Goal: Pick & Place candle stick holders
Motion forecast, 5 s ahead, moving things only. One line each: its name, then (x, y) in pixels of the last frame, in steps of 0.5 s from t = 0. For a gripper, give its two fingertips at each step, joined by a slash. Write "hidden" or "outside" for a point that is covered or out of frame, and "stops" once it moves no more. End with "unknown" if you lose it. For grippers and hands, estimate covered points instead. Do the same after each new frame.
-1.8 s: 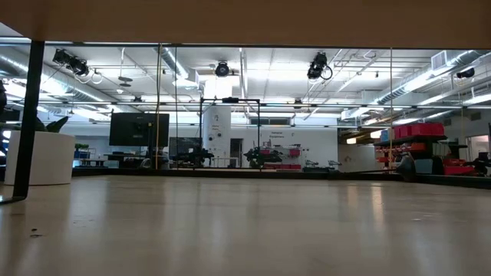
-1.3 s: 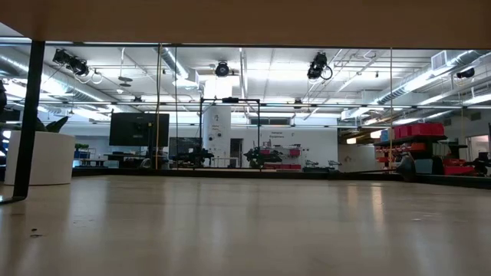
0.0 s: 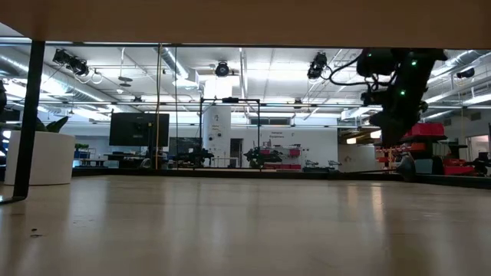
black candlestick holder: (377, 170) (377, 170) (377, 170) (377, 170) (383, 173) (381, 167) (379, 143) (377, 118) (372, 84) (368, 54) hidden
right gripper: (386, 148)/(384, 146) (381, 158)/(379, 155) (377, 168)/(374, 164) (380, 181)/(376, 176) (379, 182)/(377, 180) (378, 176)/(377, 173) (373, 150)/(371, 148) (367, 124)/(366, 122) (364, 109)/(363, 107) outside outside

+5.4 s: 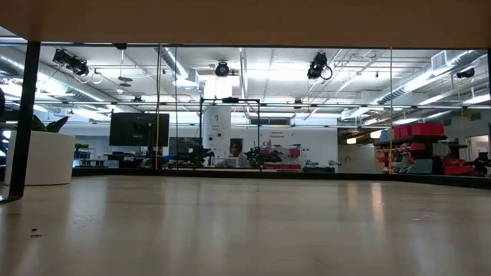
left gripper: outside outside outside (138, 55)/(130, 45) (136, 60)/(127, 49) (137, 64)/(129, 53) (137, 64)/(129, 53) (137, 66)/(129, 55) (135, 67)/(129, 56) (131, 64)/(128, 54) (125, 60)/(122, 52)

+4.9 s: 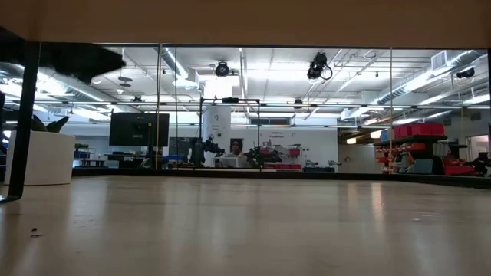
left gripper: (126, 64)/(123, 56) (124, 44)/(120, 38) (124, 59)/(112, 49) (126, 59)/(115, 50) (127, 59)/(116, 50) (132, 68)/(124, 60) stops
right gripper: outside outside outside (394, 61)/(397, 59) (379, 73)/(382, 71) (378, 85)/(380, 83) (374, 95)/(377, 93) stops

